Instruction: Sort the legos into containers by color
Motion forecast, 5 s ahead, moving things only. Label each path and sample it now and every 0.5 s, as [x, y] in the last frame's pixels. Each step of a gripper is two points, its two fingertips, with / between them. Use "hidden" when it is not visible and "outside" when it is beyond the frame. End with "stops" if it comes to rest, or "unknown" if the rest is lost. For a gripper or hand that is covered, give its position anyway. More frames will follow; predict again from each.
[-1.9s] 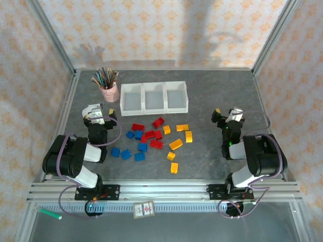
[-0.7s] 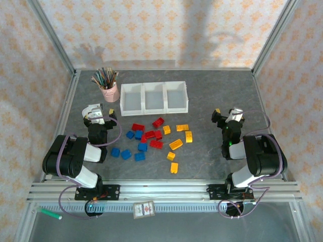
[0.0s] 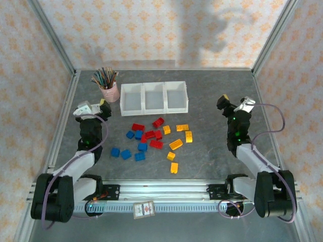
robot's left gripper: [84, 107]/[101, 100] [90, 112]/[103, 102] [123, 119]/[138, 114] [153, 125]/[168, 124] [161, 126]/[173, 126] [162, 128]/[172, 128] [164, 127]/[170, 127] [156, 112]/[162, 112] [122, 98]/[128, 96] [129, 92]/[134, 91] [129, 90]/[137, 89]
robot's right gripper: [226, 96]/[242, 104] [216, 103]/[230, 112] [197, 112]/[212, 118] [191, 128]/[205, 132] [191, 128]/[206, 131] [191, 128]/[206, 131] [191, 129]/[206, 132] [187, 119]/[201, 121] [168, 112]/[182, 114] [167, 108]/[181, 111] [167, 105]/[181, 107]

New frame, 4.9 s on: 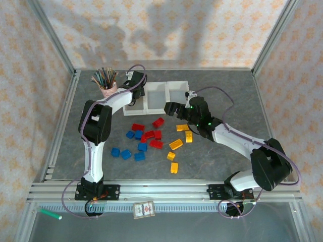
long yellow lego brick: [182, 128] [182, 128] [182, 128] [182, 128] [182, 128] [183, 127] hidden [178, 126] [147, 100] hidden [132, 100]
robot's left gripper: [129, 90]/[137, 89] [130, 88]/[138, 87] [149, 110]/[159, 111] [171, 125]/[180, 129] [173, 126]/[182, 133] [174, 120]/[183, 128] [178, 124]/[183, 128] [174, 125]/[178, 128] [144, 104]/[149, 104] [127, 91]/[132, 90] [127, 92]/[134, 90]
robot's right gripper: [167, 105]/[181, 107] [170, 104]/[185, 106] [189, 117]/[204, 122] [196, 128]/[210, 135] [196, 128]/[211, 136] [196, 128]/[211, 136] [196, 128]/[211, 135] [196, 125]/[210, 132] [178, 119]/[193, 123] [169, 114]/[184, 118] [169, 113]/[183, 117]

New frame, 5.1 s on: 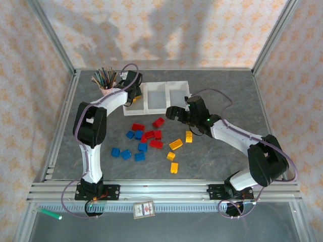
rectangular yellow lego brick: [189, 137] [189, 137] [189, 137] [189, 137] [189, 137] [189, 137] hidden hidden hidden [137, 105] hidden
robot's left gripper: [127, 91]/[134, 89] [129, 88]/[138, 85] [159, 116]/[169, 115] [180, 128]/[190, 129] [185, 133]/[195, 135] [186, 134]/[192, 135] [186, 129]/[192, 130] [160, 109]/[166, 109] [131, 100]/[137, 98] [131, 97]/[139, 95] [133, 96]/[141, 94]
robot's right gripper: [168, 112]/[183, 116] [177, 106]/[192, 111] [196, 115]/[211, 122] [202, 126]/[217, 134] [207, 128]/[220, 138] [205, 128]/[218, 138] [202, 126]/[215, 135] [181, 122]/[196, 127] [167, 117]/[182, 121] [168, 117]/[182, 121] [175, 114]/[190, 118]

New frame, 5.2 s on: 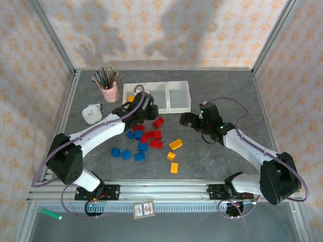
long yellow lego brick: [176, 144] [176, 144] hidden hidden hidden hidden hidden hidden hidden [130, 97] [130, 97]
robot's left gripper: [146, 109]/[154, 109] [166, 134]/[177, 139] [172, 138]/[184, 145] [172, 142]/[181, 147] [173, 142]/[177, 145] [167, 125]/[172, 126] [134, 101]/[139, 100] [128, 94]/[133, 93] [125, 93]/[133, 92] [137, 100]/[145, 99] [159, 136]/[168, 138]
robot's right gripper: [182, 119]/[197, 124] [190, 132]/[205, 138] [192, 136]/[207, 142] [192, 135]/[207, 142] [192, 135]/[207, 141] [186, 124]/[200, 129] [168, 119]/[182, 122] [167, 119]/[181, 122] [167, 117]/[181, 121] [176, 116]/[190, 121] [185, 135]/[200, 140]

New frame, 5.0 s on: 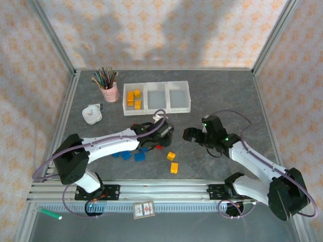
small square yellow lego brick: [171, 156] hidden hidden hidden hidden hidden [131, 105] stops
robot's left gripper: [158, 136]/[168, 137] [165, 152]/[175, 156] [169, 152]/[176, 155] [167, 144]/[174, 146] [143, 110]/[149, 109] [135, 96]/[141, 95] [131, 96]/[139, 95] [133, 99]/[143, 98] [150, 131]/[160, 131] [165, 161]/[177, 162] [169, 164]/[180, 166]
robot's right gripper: [185, 135]/[200, 139] [187, 140]/[201, 145] [187, 140]/[201, 145] [185, 135]/[199, 140] [172, 121]/[185, 126] [166, 119]/[179, 123] [167, 118]/[180, 123] [172, 118]/[186, 122] [180, 131]/[195, 134] [186, 141]/[201, 146] [189, 141]/[203, 147]

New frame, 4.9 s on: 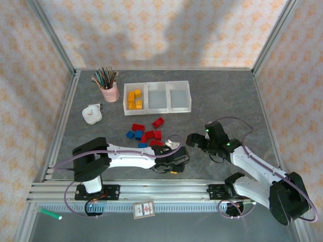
rounded yellow lego brick: [174, 168] hidden hidden hidden hidden hidden hidden [136, 97] stops
robot's left gripper: [169, 163]/[181, 165] [171, 164]/[178, 166] [165, 146]/[171, 146] [136, 107]/[141, 106] [131, 92]/[137, 91] [130, 93]/[138, 92] [141, 108]/[152, 108] [150, 117]/[161, 120] [153, 121]/[163, 124] [157, 122]/[162, 124] [158, 117]/[162, 118]
robot's right gripper: [189, 141]/[203, 146] [187, 141]/[202, 146] [181, 135]/[196, 138] [166, 121]/[180, 124] [161, 117]/[174, 122] [161, 117]/[175, 121] [172, 120]/[186, 124] [178, 128]/[192, 133] [178, 127]/[192, 132] [178, 127]/[192, 132] [178, 123]/[192, 128]

